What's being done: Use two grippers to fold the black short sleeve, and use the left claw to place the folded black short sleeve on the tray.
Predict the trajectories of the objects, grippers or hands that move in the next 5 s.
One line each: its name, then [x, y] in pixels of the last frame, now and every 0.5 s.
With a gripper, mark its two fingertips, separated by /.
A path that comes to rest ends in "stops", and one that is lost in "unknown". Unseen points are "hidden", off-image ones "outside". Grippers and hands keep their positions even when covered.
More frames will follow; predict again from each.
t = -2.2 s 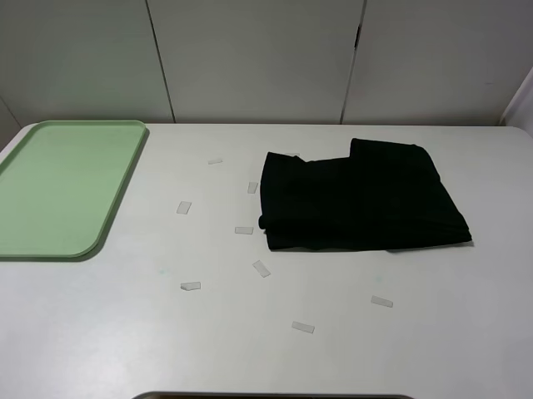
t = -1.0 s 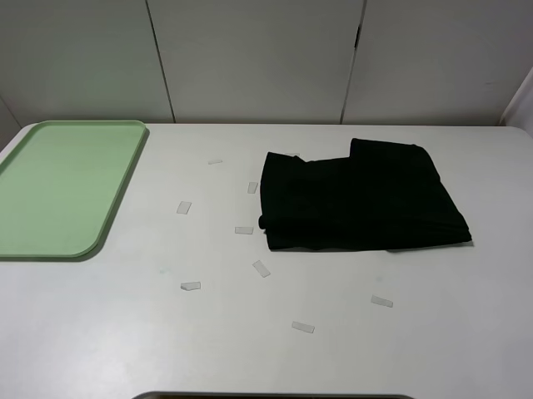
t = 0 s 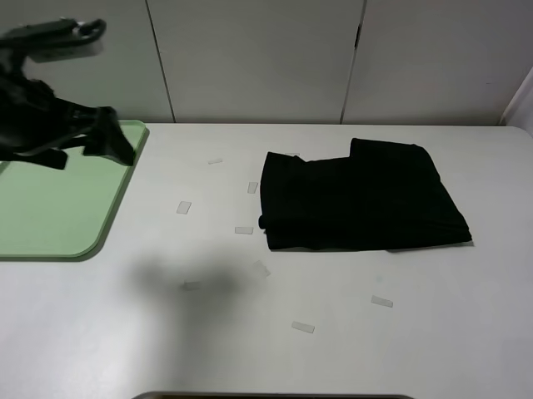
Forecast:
black short-sleeve shirt: [363, 200] [363, 200] [363, 200] [363, 200] [363, 200] [364, 201] [351, 204] [306, 213] [244, 224] [252, 231] [265, 234]
left gripper: [64, 169]/[132, 165] [150, 185]/[212, 181] [236, 202]/[291, 197] [259, 210]/[309, 202] [272, 210]/[311, 200] [290, 204]/[298, 202] [278, 198]/[284, 196] [233, 185]/[240, 184] [178, 176]/[185, 176] [208, 182]/[217, 182] [253, 195]/[261, 195]

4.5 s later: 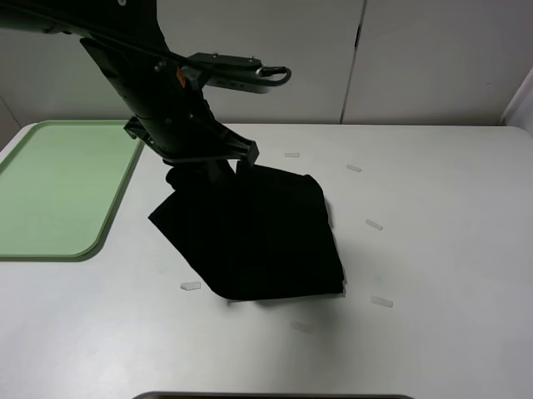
black short-sleeve shirt: [252, 231] [265, 234] [275, 236] stops
left gripper: [210, 182]/[218, 182] [255, 195]/[263, 196] [285, 205]/[305, 208] [269, 196]/[330, 208] [260, 175]/[330, 187] [262, 187]/[321, 199] [281, 205]/[328, 214] [263, 185]/[322, 193] [239, 155]/[313, 162] [196, 212]/[256, 203] [200, 240]/[257, 234]

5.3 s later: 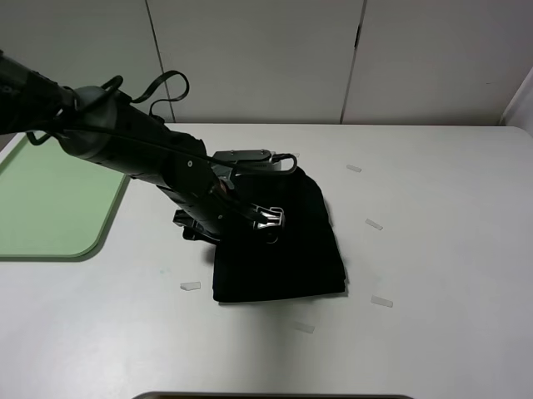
black short-sleeve shirt: [277, 238] [284, 236] [287, 235] [242, 227] [196, 219] [145, 204] [93, 196] [50, 181] [37, 182] [36, 193] [36, 193]
left gripper: [217, 243]/[274, 240] [240, 238]/[277, 236] [257, 235]/[263, 234] [212, 216]/[219, 215] [167, 197]/[174, 196] [114, 177]/[120, 176] [60, 166]/[67, 165] [13, 155]/[19, 154] [1, 158]/[8, 157] [0, 165]/[38, 158] [0, 156]/[34, 151]

